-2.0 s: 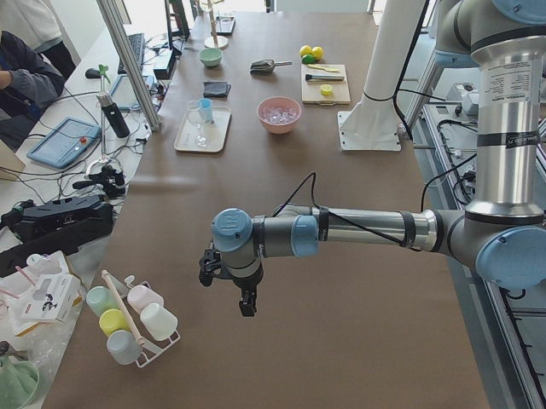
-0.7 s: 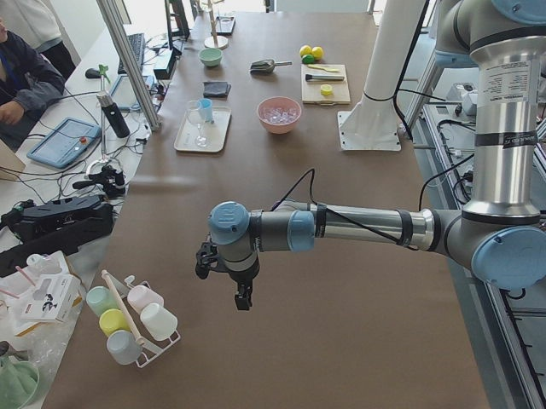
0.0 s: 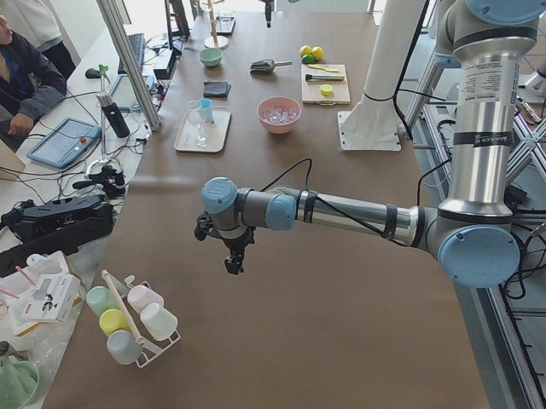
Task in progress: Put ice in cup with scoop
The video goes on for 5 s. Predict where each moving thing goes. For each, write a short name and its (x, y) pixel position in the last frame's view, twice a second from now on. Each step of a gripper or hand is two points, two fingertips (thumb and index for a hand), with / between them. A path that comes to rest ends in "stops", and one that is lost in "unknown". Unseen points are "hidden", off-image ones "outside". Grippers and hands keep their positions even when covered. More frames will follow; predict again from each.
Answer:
metal scoop: (265, 66) (265, 66) (265, 66) (265, 66) (265, 66) (265, 66) (264, 61) (262, 57) (264, 56) (272, 55) (279, 54)
left gripper: (234, 274)/(241, 271) (237, 238)/(245, 236) (240, 202)/(248, 200) (251, 178)/(259, 175) (262, 156)/(271, 152) (272, 138)/(281, 132) (272, 135)/(279, 130) (271, 132)/(278, 127) stops
right gripper: (269, 28)/(269, 25) (273, 41)/(273, 38) (278, 54)/(278, 51) (279, 61)/(279, 57) (279, 66)/(279, 61) (280, 69)/(280, 64) (280, 63)/(280, 59) (280, 58)/(280, 54) (280, 53)/(278, 51) (282, 48)/(280, 46) (285, 42)/(282, 42)
human hand: (15, 122)/(11, 133) (16, 123)/(13, 134) (17, 123)/(15, 135) (17, 124)/(15, 135) (17, 124)/(15, 135) (16, 123)/(14, 134) (11, 117)/(8, 128) (5, 111)/(2, 121) (3, 96)/(0, 106) outside outside

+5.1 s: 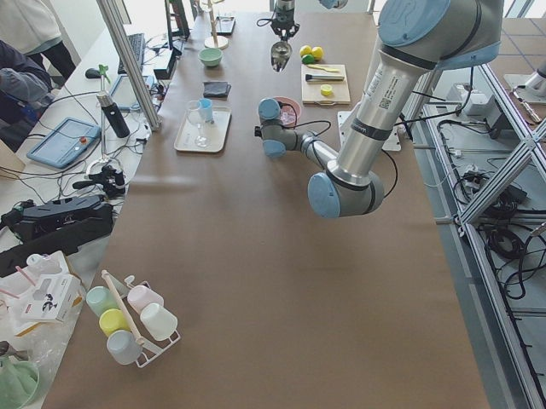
metal scoop: (281, 54) (278, 65) (276, 76) (276, 82) (276, 88) (277, 93) (279, 90) (281, 87) (280, 87) (278, 88) (275, 90)
right gripper: (286, 41)/(282, 41) (281, 52)/(277, 52) (276, 62)/(272, 62) (276, 69)/(272, 69) (276, 76)/(272, 76) (276, 82)/(272, 82) (279, 79)/(275, 79) (281, 74)/(277, 74) (279, 76)/(275, 76) (277, 77)/(273, 77) (275, 79)/(271, 79)

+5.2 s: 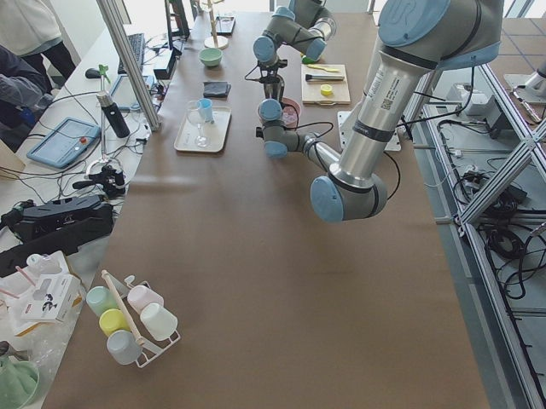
right gripper: (274, 80)/(270, 80) (275, 83)/(271, 83) (276, 86)/(272, 86) (278, 87)/(274, 87) (280, 86)/(276, 86) (282, 85)/(277, 85) stops

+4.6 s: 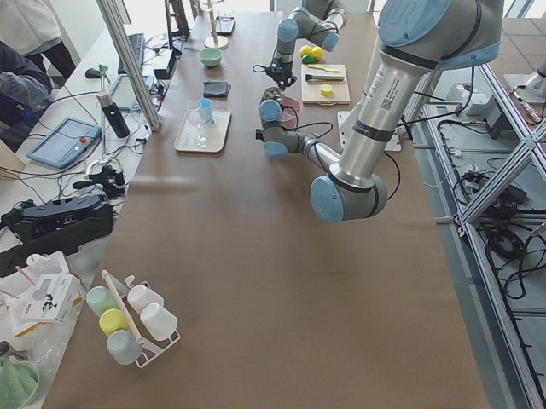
metal scoop: (273, 95) (273, 94) (273, 92) (268, 84) (258, 72) (249, 62) (237, 63) (226, 68) (222, 72) stops
left gripper: (274, 129)/(278, 125) (274, 129)/(278, 125) (274, 129)/(278, 125) (273, 129)/(279, 125) (273, 130)/(280, 126) (272, 131)/(281, 126) (267, 136)/(282, 131) (261, 145)/(282, 138) (259, 147)/(280, 141) (257, 149)/(278, 143) (257, 151)/(278, 145)
right gripper: (284, 88)/(280, 86) (284, 87)/(281, 85) (285, 86)/(281, 84) (281, 80)/(278, 78) (274, 72)/(272, 69) (266, 65)/(265, 62) (256, 64)/(255, 60) (246, 65)/(245, 62) (241, 67)/(240, 63) (237, 68)/(236, 64) (238, 63)/(237, 60)

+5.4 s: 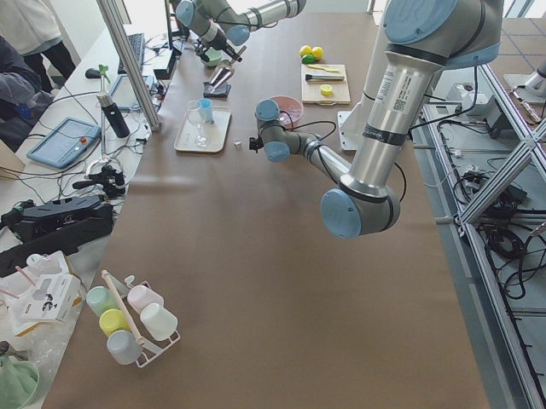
metal scoop: (222, 73) (220, 69) (219, 65) (227, 47) (240, 38) (248, 43) (253, 53) (258, 62) stops
left gripper: (257, 153)/(278, 147) (254, 156)/(276, 150) (252, 160)/(274, 153) (241, 174)/(264, 168) (229, 199)/(253, 187) (229, 233)/(249, 222) (233, 272)/(247, 264) (236, 309)/(245, 304) (242, 317)/(250, 312) stops
right gripper: (240, 60)/(238, 57) (238, 57)/(237, 53) (237, 53)/(236, 49) (246, 40)/(245, 37) (258, 38)/(258, 35) (265, 46)/(265, 42) (270, 56)/(270, 53) (274, 66)/(274, 63) (271, 66)/(271, 61) (261, 42)/(261, 38) outside

